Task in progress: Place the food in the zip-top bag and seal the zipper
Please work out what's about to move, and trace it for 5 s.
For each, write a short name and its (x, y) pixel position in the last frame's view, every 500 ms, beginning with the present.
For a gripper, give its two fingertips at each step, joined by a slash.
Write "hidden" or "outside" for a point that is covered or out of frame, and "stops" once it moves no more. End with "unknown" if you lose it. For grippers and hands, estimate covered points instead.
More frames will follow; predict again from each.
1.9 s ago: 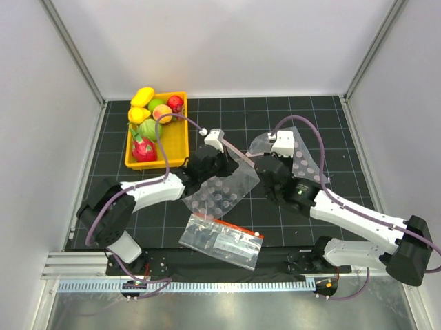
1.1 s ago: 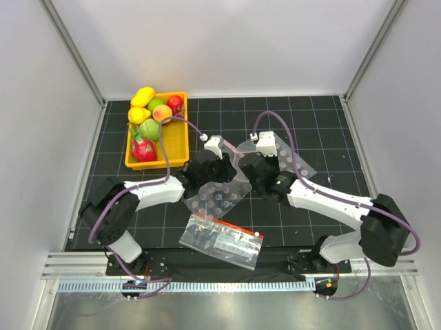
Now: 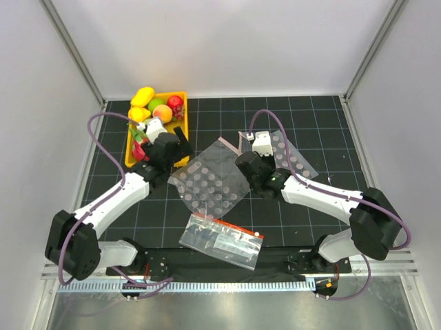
polka-dot zip-top bag: (274, 159) (274, 159) (273, 159) (272, 159) (271, 159) (270, 160) (263, 163) (260, 166) (257, 167) (255, 168) (254, 170)
orange peach: (162, 114) hidden (162, 114) (163, 115) (169, 115) (178, 119) (209, 147) (221, 160) (225, 166) stops
robot's left gripper: (165, 153)/(187, 143) (146, 120)/(169, 112) (150, 104)/(171, 100) (154, 114)/(173, 110) (158, 117)/(174, 113) (175, 124)/(187, 115) (212, 153)/(220, 151) (218, 155)/(225, 157) (221, 164)/(231, 163) (219, 161)/(234, 161) (219, 164)/(236, 164)
robot's right gripper: (268, 161)/(268, 161) (266, 162)/(266, 162) (264, 162)/(264, 162) (262, 163)/(262, 163) (262, 162)/(262, 162) (260, 162)/(260, 162) (253, 162)/(253, 162) (246, 169)/(246, 169) (244, 167)/(244, 167) (242, 169)/(242, 169) (239, 173)/(239, 173)

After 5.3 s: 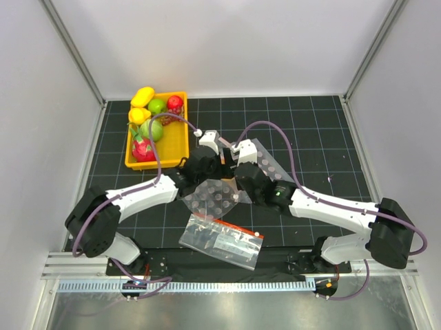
polka-dot zip-top bag: (256, 171) (251, 171) (247, 171) stops
robot's left gripper: (219, 166)/(236, 167) (216, 162)/(232, 162) (216, 160)/(231, 159) (221, 161)/(237, 159) (219, 158)/(237, 157) (217, 160)/(239, 159) (213, 160)/(235, 158) (207, 158)/(229, 157) (205, 154)/(217, 154) (203, 154)/(211, 153) (211, 155)/(217, 154)

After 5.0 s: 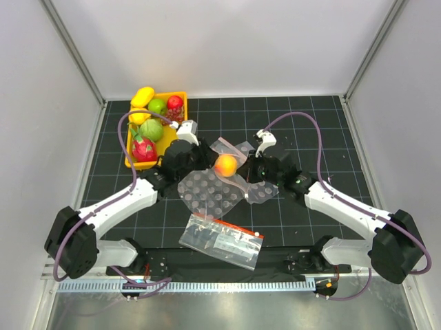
robot's left gripper: (210, 154)/(217, 154) (211, 157)/(216, 157) (204, 153)/(217, 152) (199, 162)/(208, 161) (203, 163)/(212, 163) (204, 159)/(213, 160) (206, 159)/(215, 160) (206, 157)/(216, 158) (195, 150)/(209, 151) (179, 164)/(196, 162) (186, 177)/(201, 174)

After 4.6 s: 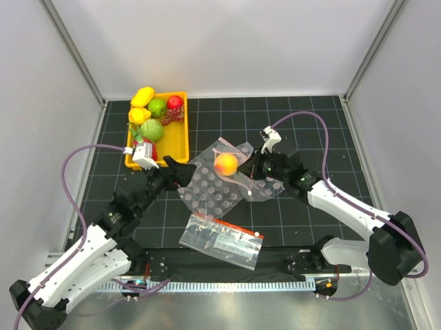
polka-dot zip-top bag: (249, 173) (251, 171) (251, 171) (251, 171) (251, 172) (252, 172) (251, 166) (248, 153) (262, 144) (262, 157) (261, 159)
orange peach: (226, 164) (228, 161) (228, 161) (228, 161) (227, 161) (229, 159) (235, 161) (246, 167) (272, 158) (273, 169) (272, 171)
robot's left gripper: (178, 167)/(195, 164) (188, 179)/(201, 176) (205, 178)/(211, 176) (213, 177)/(218, 175) (219, 174)/(223, 173) (225, 174)/(229, 173) (226, 170)/(226, 170) (224, 154)/(224, 154) (239, 151)/(239, 151) (228, 165)/(228, 165) (225, 161)/(225, 161)
robot's right gripper: (239, 168)/(239, 168) (241, 166)/(241, 166) (241, 166)/(241, 166) (240, 166)/(240, 166) (240, 166)/(240, 166) (240, 166)/(240, 166) (243, 167)/(243, 167) (266, 150)/(266, 150) (288, 131)/(288, 131) (274, 149)/(281, 148) (268, 151)/(281, 150)

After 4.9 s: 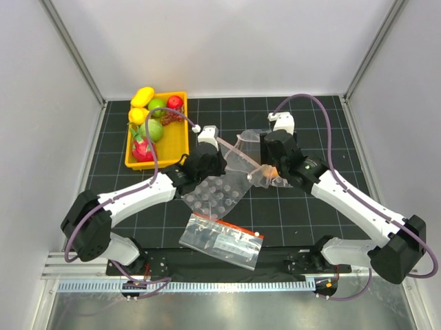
yellow pear: (139, 115) (139, 115) (139, 115) (139, 115) hidden hidden hidden hidden (172, 115) (188, 130) (219, 150)
robot's left gripper: (225, 162)/(225, 162) (226, 160)/(226, 160) (193, 147)/(217, 146) (159, 136)/(183, 126) (143, 114)/(165, 105) (128, 122)/(148, 116) (131, 120)/(150, 112) (134, 119)/(149, 112) (147, 122)/(162, 113) (177, 142)/(190, 134) (213, 153)/(227, 154)
robot's right gripper: (267, 151)/(283, 149) (271, 152)/(272, 152) (267, 151)/(267, 151) (268, 152)/(268, 152) (266, 152)/(266, 152) (265, 152)/(265, 152) (264, 153)/(264, 153) (263, 153)/(263, 153) (263, 153)/(263, 153) (263, 153)/(263, 153) (256, 156)/(256, 156)

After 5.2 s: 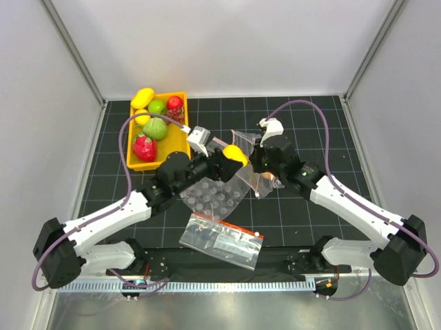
polka-dot zip-top bag: (258, 164) (267, 162) (271, 164) (271, 168) (268, 165) (265, 163) (263, 163) stops
orange peach: (270, 171) (278, 172) (283, 177) (287, 182) (287, 182) (285, 181) (285, 179) hidden hidden hidden hidden
yellow pear: (234, 156) (250, 150) (257, 147) (256, 158) (271, 175) stops
green cabbage: (155, 129) (155, 129) (155, 129) (155, 129) (155, 129) (155, 129) (155, 128) (157, 128) (157, 128) (161, 136) (191, 138)
robot's left gripper: (226, 157)/(241, 163) (243, 150)/(258, 158) (250, 146)/(265, 153) (244, 150)/(265, 159) (218, 148)/(240, 156) (181, 146)/(206, 144) (165, 118)/(190, 112) (144, 124)/(166, 121) (149, 127)/(164, 124) (155, 136)/(164, 132) (185, 140)/(193, 136)
robot's right gripper: (251, 158)/(251, 158) (263, 154)/(263, 154) (270, 153)/(270, 153) (270, 154)/(270, 154) (269, 153)/(269, 153) (268, 153)/(268, 153) (266, 153)/(266, 153) (263, 154)/(263, 154) stops

